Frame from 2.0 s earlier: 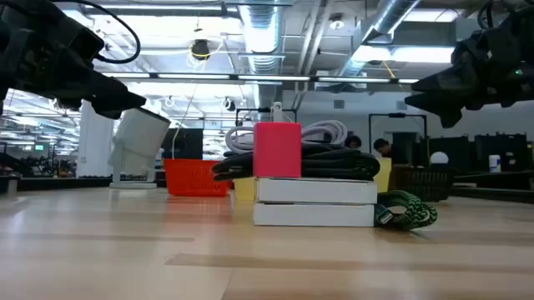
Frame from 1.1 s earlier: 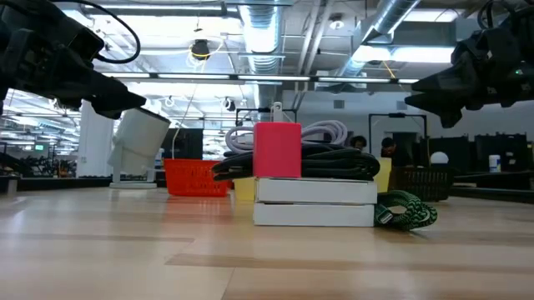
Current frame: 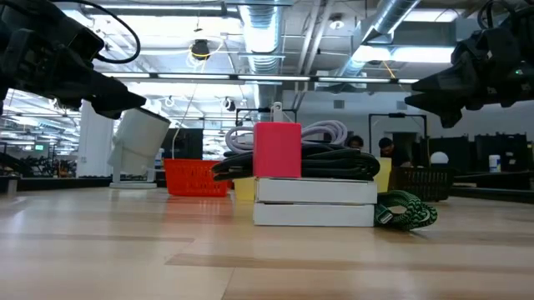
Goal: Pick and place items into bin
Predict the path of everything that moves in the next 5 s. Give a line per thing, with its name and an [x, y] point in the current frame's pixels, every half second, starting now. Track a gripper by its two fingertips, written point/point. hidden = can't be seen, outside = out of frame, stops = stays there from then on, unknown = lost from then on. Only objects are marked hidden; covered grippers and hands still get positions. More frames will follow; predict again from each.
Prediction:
robot's right gripper: [410, 89]/[405, 101] [410, 89]/[405, 101] [410, 89]/[405, 101] [410, 89]/[405, 101] [410, 87]/[404, 98] [410, 65]/[403, 77] [415, 27]/[412, 39] outside/[409, 10] [367, 46]/[361, 58] [367, 96]/[356, 102] [353, 117]/[341, 123]

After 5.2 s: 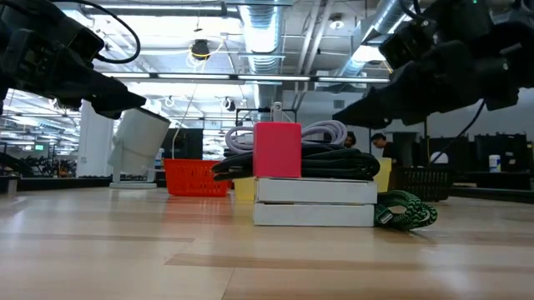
robot's right gripper: [346, 111]/[333, 117] [342, 99]/[327, 104] [339, 52]/[325, 62] [329, 83]/[314, 88] [324, 67]/[310, 76] [313, 69]/[305, 78] [307, 50]/[307, 55] [332, 23]/[329, 41] [322, 56]/[318, 69] [317, 81]/[314, 92] [317, 87]/[315, 93]

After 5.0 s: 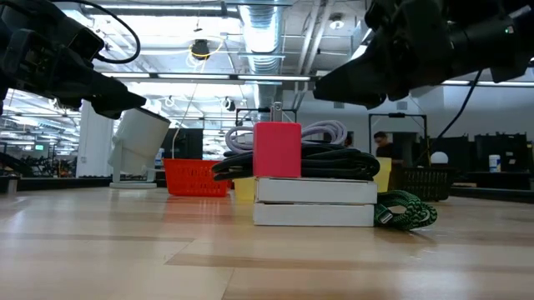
robot's right gripper: [317, 87]/[315, 93] [327, 86]/[324, 90] [330, 98]/[326, 101] [325, 86]/[322, 91] [310, 99]/[309, 102] [307, 108]/[306, 110] [309, 116]/[307, 118] [309, 115]/[307, 118] [311, 122]/[309, 124] [312, 122]/[310, 125] [313, 127]/[311, 129]

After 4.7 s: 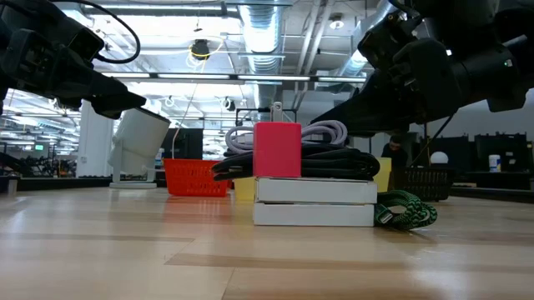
black USB wall charger: [315, 154] [315, 154] [315, 154] [315, 154] [315, 154] [315, 154] [315, 154] [315, 153] [311, 148] [307, 134] [308, 112]
robot's right gripper: [313, 125]/[311, 128] [313, 127]/[311, 129] [313, 127]/[311, 129] [311, 128]/[309, 130] [311, 128]/[309, 130] [310, 128]/[309, 130] [310, 129]/[309, 129] [310, 129]/[309, 129] [306, 123]/[305, 123] [301, 114]/[301, 114] [303, 81]/[303, 81]

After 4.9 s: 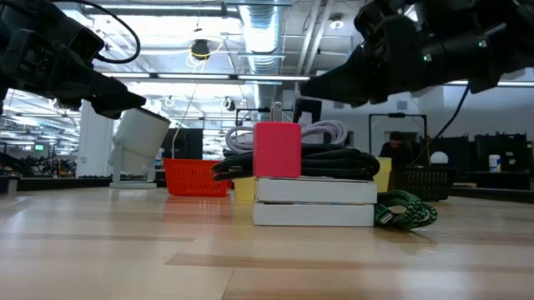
black USB wall charger: [307, 113] [310, 107] [299, 96] [288, 85] [278, 74] [272, 69] [271, 67] [270, 67] [270, 67] [270, 67] [269, 61]
robot's left gripper: [144, 103]/[123, 91] [144, 103]/[123, 91] [147, 90]/[127, 76] [150, 76]/[131, 59] [153, 65]/[135, 49] [157, 65]/[144, 46] [172, 76]/[162, 57] [202, 68]/[189, 50] [250, 90]/[242, 75] [271, 72]/[264, 56] [275, 74]/[268, 58]
robot's right gripper: [303, 88]/[303, 88] [304, 81]/[304, 81] [303, 80]/[303, 80] [291, 69]/[291, 69] [275, 47]/[275, 47] [269, 40]/[268, 40] [268, 41]/[268, 41] [268, 40]/[268, 41] [268, 39]/[268, 40] [268, 40]/[268, 40] [267, 36]/[267, 36]

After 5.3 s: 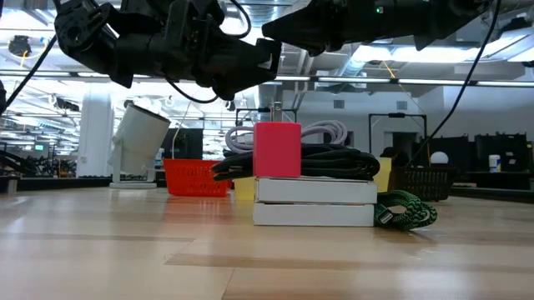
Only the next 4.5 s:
black USB wall charger: [268, 57] [268, 57] [267, 57] [267, 57] [267, 57] [266, 67] [265, 91] [245, 108] [221, 124] [205, 138]
robot's left gripper: [277, 74]/[272, 59] [278, 74]/[273, 59] [277, 72]/[274, 62] [277, 71]/[274, 63] [276, 72]/[274, 64] [276, 77]/[274, 70] [270, 104]/[270, 99] [258, 119]/[258, 116] [223, 125]/[224, 125] [204, 144]/[205, 146]

